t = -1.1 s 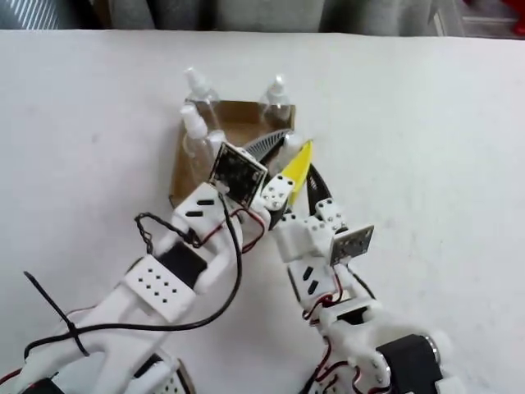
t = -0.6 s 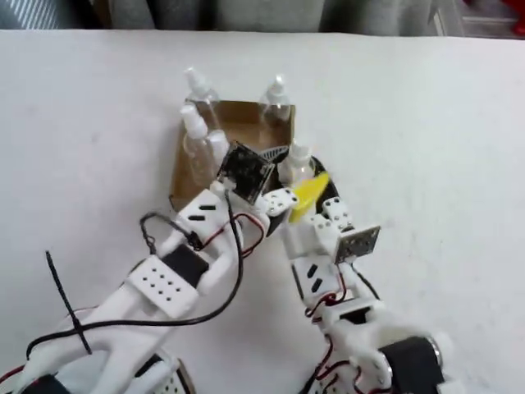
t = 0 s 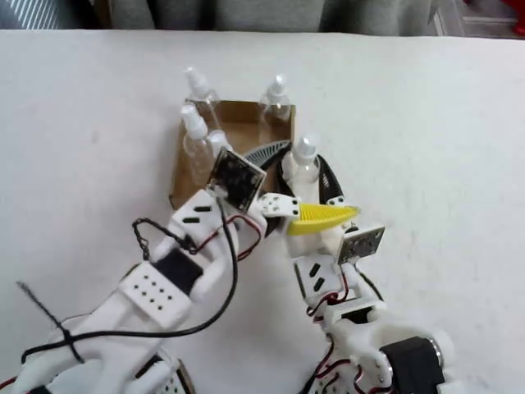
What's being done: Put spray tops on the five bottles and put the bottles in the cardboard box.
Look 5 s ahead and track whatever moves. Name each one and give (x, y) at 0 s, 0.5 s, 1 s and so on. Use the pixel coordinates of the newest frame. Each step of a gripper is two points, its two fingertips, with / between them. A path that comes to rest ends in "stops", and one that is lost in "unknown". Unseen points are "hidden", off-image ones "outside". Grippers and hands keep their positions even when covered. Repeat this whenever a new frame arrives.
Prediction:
clear spray bottle: (302, 167) (303, 167) (308, 162) (304, 138) (282, 123) (265, 123) (262, 132) (264, 134) (268, 133) (271, 136) (274, 140)
left gripper: (291, 142)/(359, 210) (266, 123)/(325, 172) (189, 127)/(219, 141) (141, 157)/(156, 159) (145, 171)/(157, 172) (145, 178)/(150, 180) (144, 181)/(148, 183) stops
right gripper: (279, 160)/(318, 154) (278, 162)/(319, 157) (282, 157)/(324, 150) (277, 134)/(319, 124) (258, 118)/(298, 108) (244, 117)/(282, 108) (240, 126)/(278, 117) (243, 129)/(279, 120) (246, 129)/(283, 119) (250, 127)/(294, 117) (254, 125)/(307, 115)

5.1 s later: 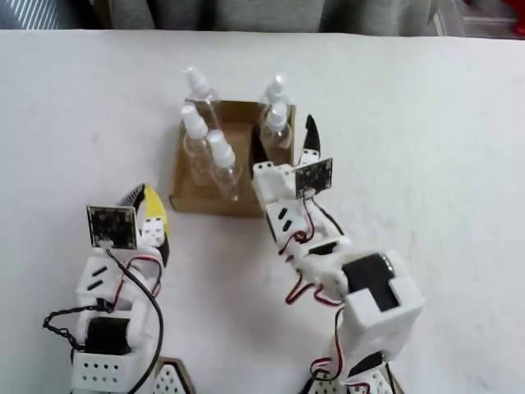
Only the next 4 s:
left gripper: (143, 184)/(146, 185) (144, 185)/(148, 187) (145, 189)/(148, 190) (145, 197)/(149, 198) (146, 208)/(151, 208) (152, 228)/(157, 228) (157, 249)/(162, 250) (158, 253)/(163, 254) (158, 253)/(163, 254)
right gripper: (255, 125)/(309, 114) (263, 123)/(322, 112) (299, 122)/(361, 118) (312, 163)/(373, 161) (325, 204)/(383, 202) (340, 241)/(380, 237) (349, 268)/(375, 265) (350, 272)/(374, 269) (350, 272)/(374, 269)

